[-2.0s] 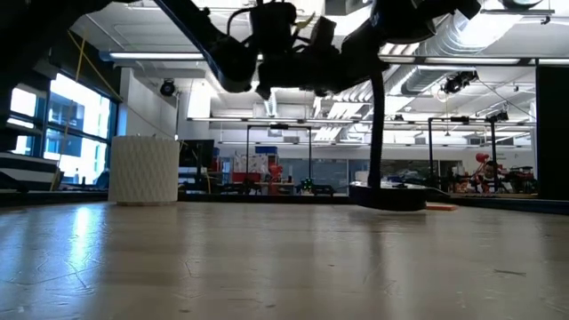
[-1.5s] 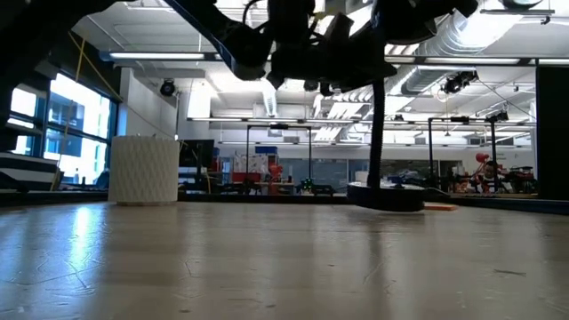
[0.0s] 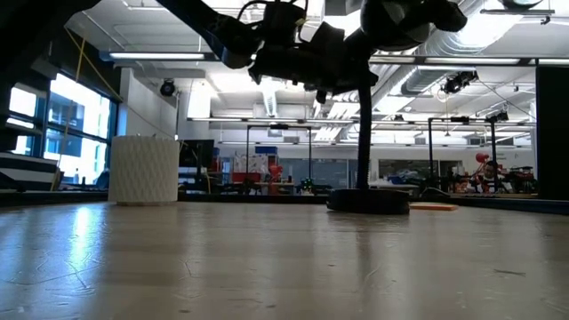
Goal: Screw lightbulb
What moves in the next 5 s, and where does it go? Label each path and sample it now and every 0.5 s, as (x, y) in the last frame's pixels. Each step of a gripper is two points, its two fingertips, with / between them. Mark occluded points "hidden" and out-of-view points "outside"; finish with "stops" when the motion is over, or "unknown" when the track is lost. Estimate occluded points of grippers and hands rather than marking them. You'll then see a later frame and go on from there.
robot's right gripper: (388, 36)/(373, 13) (382, 34)/(371, 7) (388, 4)/(401, 9) (381, 23)/(403, 34) (372, 27)/(387, 35) (402, 51)/(381, 30) (400, 40)/(392, 18) (386, 41)/(405, 48) (370, 36)/(388, 43) (380, 42)/(381, 30) (396, 35)/(386, 16)

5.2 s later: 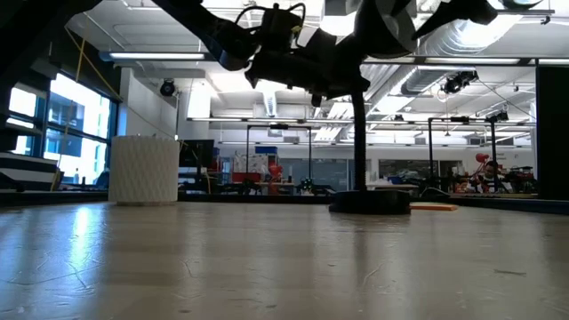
robot's right gripper: (411, 39)/(392, 18) (400, 24)/(406, 17) (381, 24)/(400, 33) (372, 36)/(388, 43) (387, 50)/(378, 34) (397, 47)/(385, 27) (389, 28)/(407, 35) (372, 34)/(389, 42) (378, 44)/(377, 33) (394, 39)/(379, 18) (385, 33)/(400, 37)

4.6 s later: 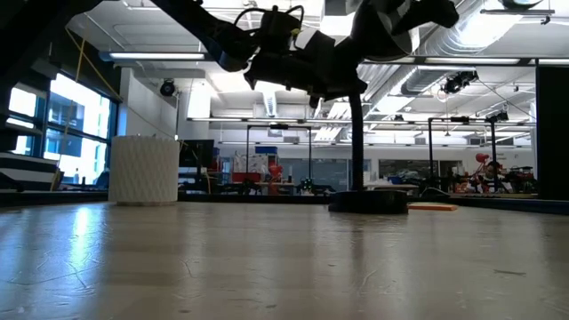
black gooseneck desk lamp: (368, 106) (368, 106) (367, 106) (366, 107) (366, 107) (355, 104) (347, 102) stops
white light bulb: (384, 23) (383, 23) (381, 24) (382, 24) (382, 23) (370, 16) (362, 12) hidden hidden (361, 15) (364, 17)
robot's left gripper: (365, 94)/(366, 92) (365, 94)/(367, 92) (364, 96)/(365, 94) (364, 95)/(366, 93) (362, 99)/(364, 96) (357, 87)/(356, 84) (343, 99)/(337, 88) (330, 76)/(316, 62) (339, 64)/(324, 50) (340, 72)/(328, 57) (342, 70)/(329, 55)
robot's right gripper: (393, 35)/(384, 14) (381, 30)/(399, 36) (368, 35)/(386, 45) (384, 54)/(383, 46) (402, 57)/(398, 42) (404, 35)/(409, 30) (389, 14)/(401, 14) (376, 11)/(390, 12) outside (352, 29)/(365, 22) (350, 25)/(362, 19)

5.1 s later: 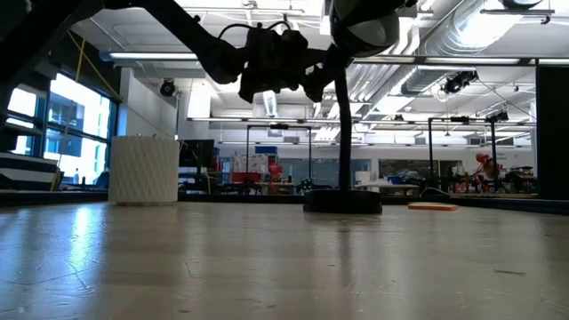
white light bulb: (365, 18) (365, 19) (363, 20) (363, 20) (379, 58) (406, 121) (431, 177) (445, 196) (443, 196) (432, 196) (441, 196)
robot's left gripper: (342, 70)/(329, 55) (342, 71)/(330, 56) (343, 73)/(331, 58) (343, 73)/(331, 58) (331, 85)/(322, 70) (317, 73)/(315, 62) (311, 100)/(309, 88) (320, 119)/(318, 107) (325, 123)/(325, 109) (337, 155)/(338, 141) (340, 148)/(340, 133)
robot's right gripper: (345, 23)/(355, 19) (353, 28)/(366, 20) (352, 43)/(369, 41) (355, 43)/(366, 42) outside (409, 54)/(400, 71) (436, 172)/(429, 176) (462, 196)/(447, 199) (494, 181)/(462, 176) (472, 189)/(441, 173) (445, 175)/(422, 162)

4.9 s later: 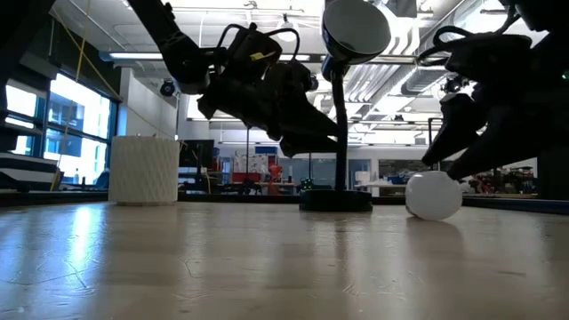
white light bulb: (434, 196) (468, 197) (475, 196) (425, 195) (378, 194) (366, 194) (361, 194) (343, 195) stops
robot's left gripper: (340, 148)/(340, 133) (341, 147)/(341, 132) (345, 145)/(347, 134) (372, 120)/(370, 110) (351, 151)/(344, 144) (348, 179)/(342, 169) (359, 154)/(352, 138) (351, 165)/(346, 152) (322, 168)/(318, 160) (330, 167)/(327, 159) (322, 176)/(321, 167)
robot's right gripper: (447, 175)/(423, 162) (455, 192)/(428, 179) (453, 172)/(455, 171) (442, 151)/(440, 159) (432, 163)/(437, 170) (403, 164)/(411, 170) (424, 164)/(427, 174) (410, 157)/(410, 160) (353, 135)/(353, 138) (357, 192)/(342, 171) (360, 120)/(360, 129)

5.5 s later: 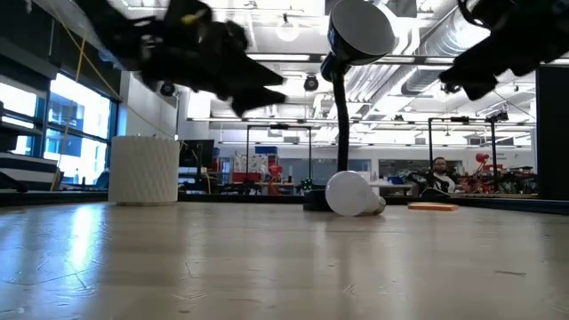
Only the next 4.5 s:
white light bulb: (354, 194) (368, 194) (353, 194) (347, 194) (349, 194) (363, 194) (360, 194) (348, 194) (346, 195) (355, 194)
robot's left gripper: (292, 103)/(288, 87) (242, 109)/(245, 93) (210, 97)/(211, 81) (190, 81)/(184, 61) (174, 65)/(173, 63) (162, 52)/(162, 52) (162, 68)/(162, 68) (157, 66)/(157, 66) (152, 74)/(152, 74) (158, 67)/(158, 67)
robot's right gripper: (449, 61)/(435, 77) (470, 34)/(470, 34) (468, 50)/(468, 50) (464, 52)/(464, 53) (459, 56)/(459, 57) (467, 33)/(467, 33) (468, 31)/(468, 31) (469, 16)/(469, 16) (458, 30)/(458, 30) (453, 54)/(453, 54)

